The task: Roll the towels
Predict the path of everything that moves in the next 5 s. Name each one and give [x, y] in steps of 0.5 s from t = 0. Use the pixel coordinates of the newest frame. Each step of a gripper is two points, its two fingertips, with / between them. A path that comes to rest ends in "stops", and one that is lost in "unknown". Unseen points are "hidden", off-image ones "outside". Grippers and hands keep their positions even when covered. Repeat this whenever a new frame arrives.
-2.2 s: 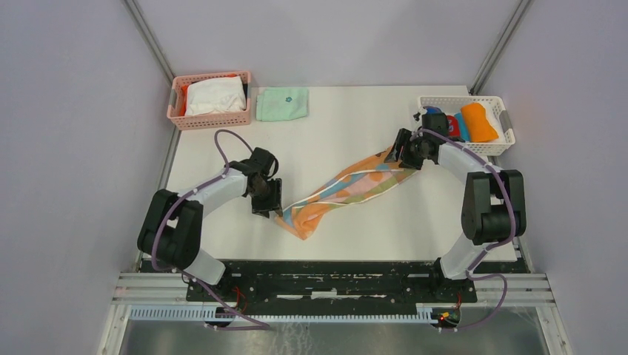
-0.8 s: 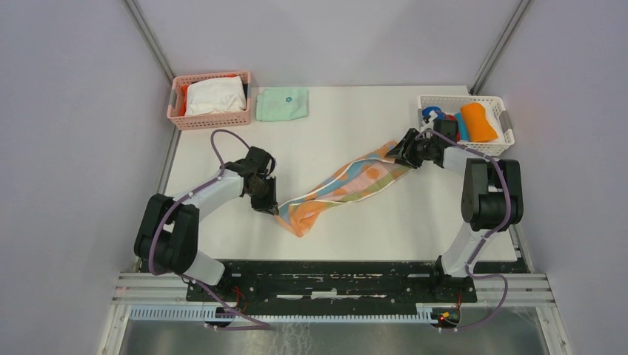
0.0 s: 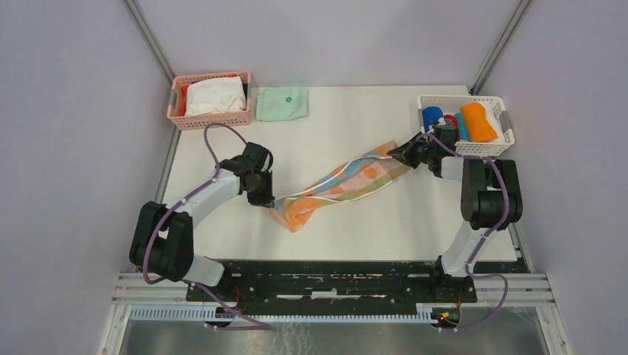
orange polka-dot towel: [342, 184] [331, 150] [329, 160] [338, 184] [340, 178] [341, 185] [341, 189] [341, 189] [341, 189] [340, 190] [339, 194]
robot's left gripper: [272, 205]/[272, 205] [249, 140]/[249, 140] [218, 151]/[219, 151] [255, 168]/[255, 168] [263, 156]/[263, 156] [266, 193]/[266, 193] [265, 209]/[268, 209] [261, 196]/[276, 191] [271, 202]/[281, 198] [270, 203]/[278, 200] [265, 202]/[272, 200]
robot's right gripper: [390, 153]/[390, 153] [417, 114]/[417, 114] [419, 140]/[419, 140] [408, 156]/[408, 156] [410, 145]/[410, 145] [415, 175]/[415, 175] [416, 184]/[418, 185] [410, 170]/[417, 174] [402, 181]/[410, 185] [404, 187]/[406, 188] [414, 195]/[414, 195]

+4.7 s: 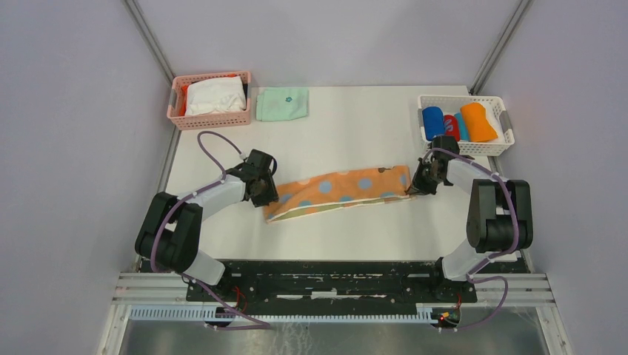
orange polka-dot towel: [339, 191] [338, 197] [336, 199] [334, 200] [333, 200] [329, 202] [326, 207] [326, 209] [333, 204] [340, 201] [348, 200]
robot's left gripper: [268, 202]/[276, 200] [263, 202]/[271, 199] [257, 203]/[271, 198] [276, 204]/[291, 202] [274, 213]/[289, 211] [266, 213]/[281, 209] [264, 213]/[279, 209] [271, 203]/[287, 199] [269, 213]/[285, 209] [262, 205]/[279, 200] [253, 210]/[269, 203]
robot's right gripper: [409, 192]/[409, 192] [415, 198]/[415, 198] [412, 199]/[418, 201] [401, 187]/[413, 191] [399, 193]/[406, 196] [404, 202]/[404, 202] [399, 213]/[403, 216] [392, 192]/[396, 193] [398, 182]/[403, 184] [406, 180]/[419, 184] [404, 206]/[415, 209]

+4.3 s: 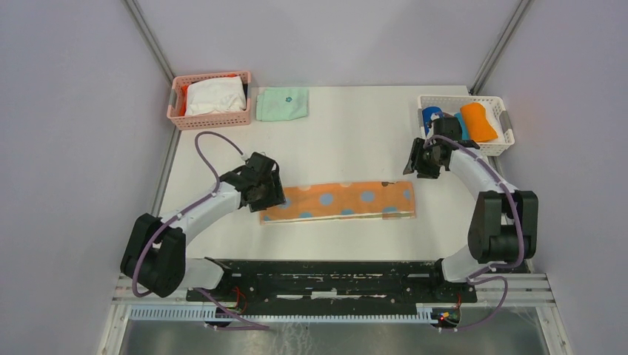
orange polka-dot towel: [338, 201] [345, 200] [353, 200] [361, 199] [344, 202] [331, 206] [325, 208] [329, 208] [336, 205] [341, 203] [331, 205]
robot's left gripper: [266, 206]/[283, 202] [253, 208]/[270, 201] [254, 214]/[270, 207] [268, 211]/[284, 204] [286, 214]/[293, 210] stops
robot's right gripper: [404, 172]/[416, 176] [404, 200]/[417, 204] [411, 208]/[411, 208] [432, 190]/[432, 190] [375, 182]/[375, 182] [315, 198]/[315, 198] [303, 209]/[303, 209] [330, 191]/[330, 191] [407, 167]/[407, 167] [379, 182]/[379, 182] [324, 199]/[324, 199]

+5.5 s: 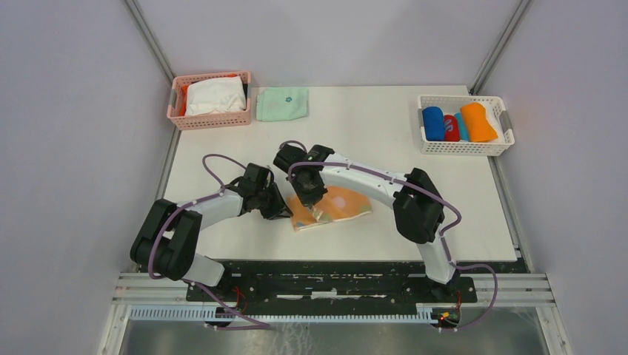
orange polka-dot towel: [328, 207] [328, 208] [328, 208] [328, 207] [323, 207] [317, 210] [313, 208] [299, 194] stops
robot's left gripper: [290, 215]/[291, 214] [290, 215]/[291, 214] [274, 216]/[281, 212] [308, 201]/[313, 200] [290, 221]/[293, 220] [288, 198]/[296, 194] [281, 202]/[285, 199] [286, 165]/[297, 161] [304, 179]/[313, 179] [308, 222]/[311, 223] [315, 215]/[328, 220]
robot's right gripper: [311, 204]/[311, 204] [297, 213]/[304, 210] [329, 199]/[339, 196] [351, 201]/[358, 201] [355, 209]/[360, 210] [340, 180]/[344, 181] [339, 192]/[342, 194] [332, 210]/[336, 212] [330, 193]/[332, 193] [332, 200]/[334, 200] [341, 192]/[348, 193]

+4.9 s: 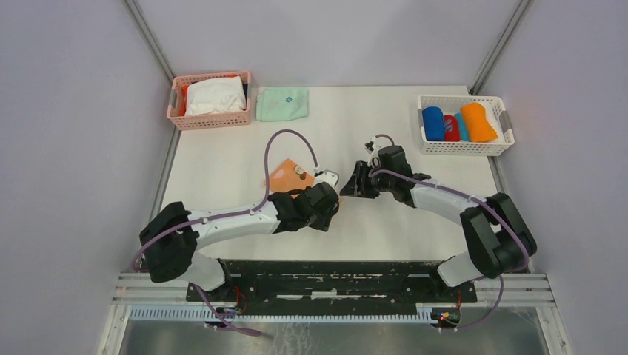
robot's left gripper: [316, 215]/[328, 220] [321, 214]/[330, 221] [321, 217]/[323, 219] [322, 212]/[322, 212] [321, 212]/[321, 212] [322, 211]/[322, 211] [322, 210]/[322, 210] [313, 219]/[315, 218] [312, 221]/[322, 221] [328, 215]/[337, 221] [323, 211]/[331, 217]
robot's right gripper: [341, 192]/[349, 193] [358, 199]/[372, 201] [358, 199]/[372, 201] [351, 199]/[363, 201] [335, 204]/[346, 208] [326, 194]/[333, 198] [328, 191]/[332, 194] [331, 194]/[332, 194] stops

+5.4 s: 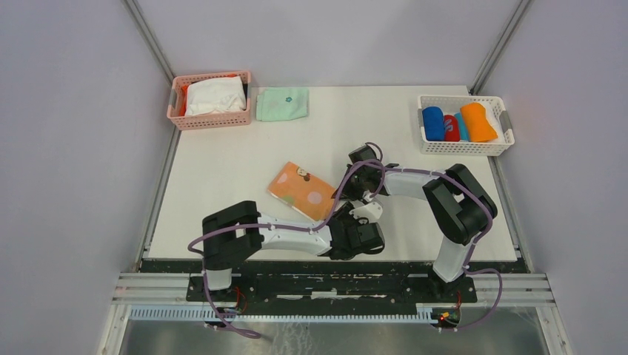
robot's left gripper: [333, 213]/[340, 219] [326, 212]/[333, 218] [323, 210]/[329, 215] [323, 214]/[324, 215] [325, 214]/[326, 214] [322, 213]/[322, 213] [320, 213]/[321, 212] [315, 218]/[324, 216] [332, 212]/[344, 219] [332, 213]/[340, 221] [330, 214]/[336, 219]
robot's right gripper: [335, 197]/[336, 197] [336, 197]/[336, 197] [336, 197]/[337, 197] [337, 197]/[339, 198] [345, 181]/[353, 186] [334, 193]/[343, 198] [327, 194]/[332, 197] [336, 197]/[337, 198] [341, 200]/[343, 201] stops

